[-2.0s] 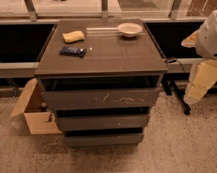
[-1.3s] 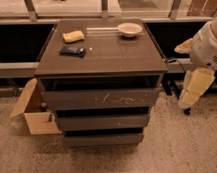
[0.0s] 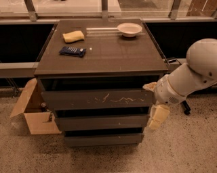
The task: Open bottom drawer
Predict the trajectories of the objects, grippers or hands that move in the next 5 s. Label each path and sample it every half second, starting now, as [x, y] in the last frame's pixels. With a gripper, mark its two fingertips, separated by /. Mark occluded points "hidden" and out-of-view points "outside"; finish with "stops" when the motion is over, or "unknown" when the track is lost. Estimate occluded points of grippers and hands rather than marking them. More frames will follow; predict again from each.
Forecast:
robot gripper with yellow fingers: [143, 87]/[150, 131] [134, 99]/[143, 141] [124, 111]/[135, 152] [117, 121]/[129, 161] [112, 128]/[124, 166] [115, 131]/[128, 166] [118, 134]/[133, 166] [121, 135]/[135, 165] [123, 136]/[135, 165] [123, 135]/[134, 164] [125, 133]/[134, 162]

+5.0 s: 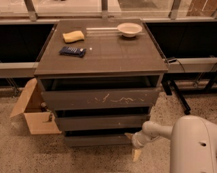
gray bottom drawer: [104, 139] [104, 139] [104, 139] [104, 139] [104, 141] [104, 143] [104, 145] [104, 145] [104, 145] [104, 146] [104, 149]
robot gripper with yellow fingers: [125, 133]/[134, 162] [125, 131]/[133, 158] [125, 128]/[132, 154] [125, 132]/[128, 150] [124, 137]/[125, 145] [123, 136]/[127, 153] [122, 135]/[130, 162] [119, 138]/[127, 165] [117, 142]/[123, 165] [114, 147]/[118, 160] [113, 154]/[116, 162]

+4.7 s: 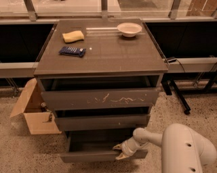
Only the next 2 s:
robot gripper with yellow fingers: [113, 148]/[116, 158] [114, 156]/[116, 163] [115, 156]/[117, 164] [116, 153]/[120, 163] [118, 149]/[122, 162]

